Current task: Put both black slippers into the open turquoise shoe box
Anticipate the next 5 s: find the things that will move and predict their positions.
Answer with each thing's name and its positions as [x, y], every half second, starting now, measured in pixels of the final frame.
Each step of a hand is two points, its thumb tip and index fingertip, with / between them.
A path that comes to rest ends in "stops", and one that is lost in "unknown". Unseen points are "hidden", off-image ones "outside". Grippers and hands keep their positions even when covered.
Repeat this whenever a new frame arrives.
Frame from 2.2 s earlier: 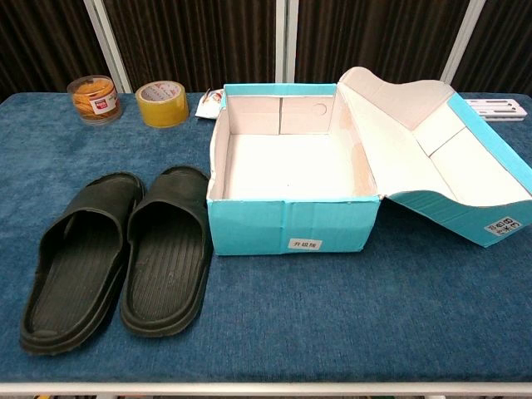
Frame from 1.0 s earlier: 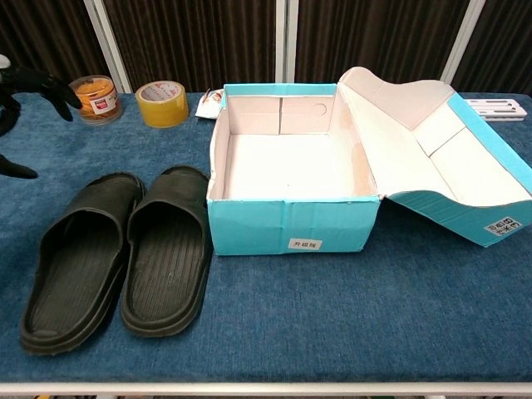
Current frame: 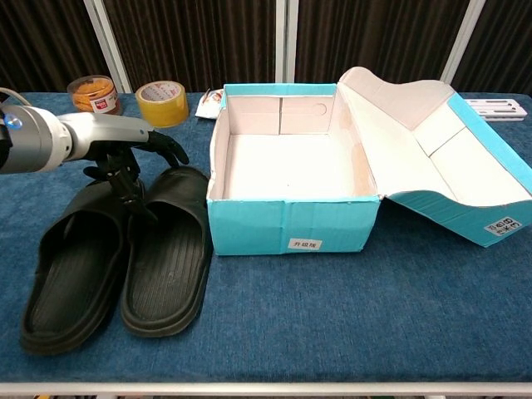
black slipper: [167, 251] [167, 251] [166, 256] [144, 211] [159, 123] [245, 69] [300, 92] [310, 122] [314, 137] [313, 145] [310, 141]
five-fingered robot hand: [156, 221]/[187, 162] [170, 226]/[205, 180] [169, 219]/[195, 177] [140, 170]/[160, 126] [147, 85]/[158, 43] [227, 35]/[230, 4] [277, 61]/[279, 25] [284, 97]/[287, 56] [288, 120]/[290, 80] [288, 140]/[288, 93] [283, 123]/[286, 54]

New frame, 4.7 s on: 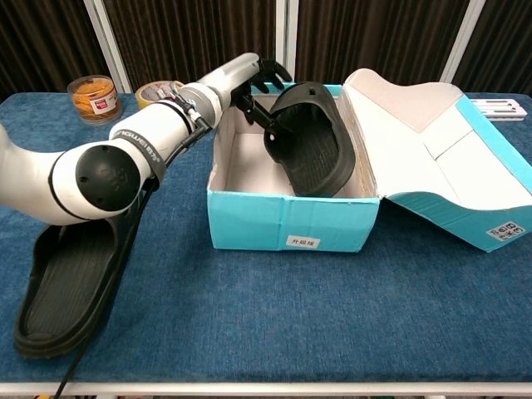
black slipper: [311, 140] [310, 141] [310, 141] [309, 143] [301, 164] [299, 170] stops
black slipper: [77, 266] [77, 266] [77, 266] [77, 266] [77, 266] [77, 266] [77, 266] [79, 267] [70, 249] [86, 168] [200, 86]
five-fingered robot hand: [290, 134]/[291, 80] [278, 116]/[283, 37] [310, 117]/[341, 78] [306, 137]/[341, 115] [277, 149]/[316, 127] [150, 144]/[185, 98] [45, 201]/[91, 135] [76, 230]/[118, 168] [77, 212]/[113, 164] [78, 120]/[108, 85] [188, 42]/[206, 11]

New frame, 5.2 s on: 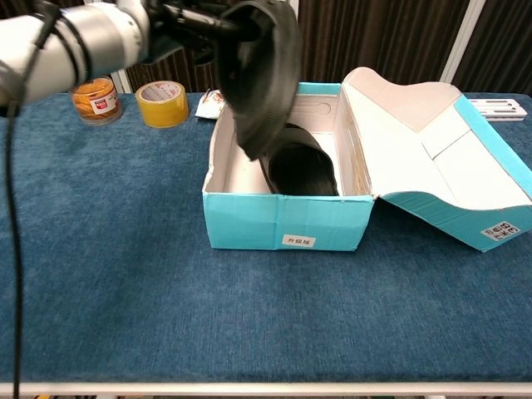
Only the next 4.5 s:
black slipper: [299, 170] [299, 170] [300, 173] [298, 178] [291, 176] [284, 175] [283, 174] [281, 171] stops
black slipper: [259, 73] [278, 110] [266, 119] [259, 145] [251, 151] [245, 149] [242, 149] [233, 150] [223, 152] [222, 147]
turquoise shoe box: [357, 163] [357, 163] [356, 165] [351, 168] [344, 166] [340, 165] [339, 164] [336, 162] stops
five-fingered robot hand: [254, 32]/[264, 2] [266, 70]/[279, 30] [251, 84]/[269, 40] [245, 117]/[263, 74] [235, 133]/[251, 82] [224, 126]/[251, 72] [218, 124]/[257, 90] [214, 141]/[249, 114] [205, 152]/[239, 122] [119, 71]/[147, 34]

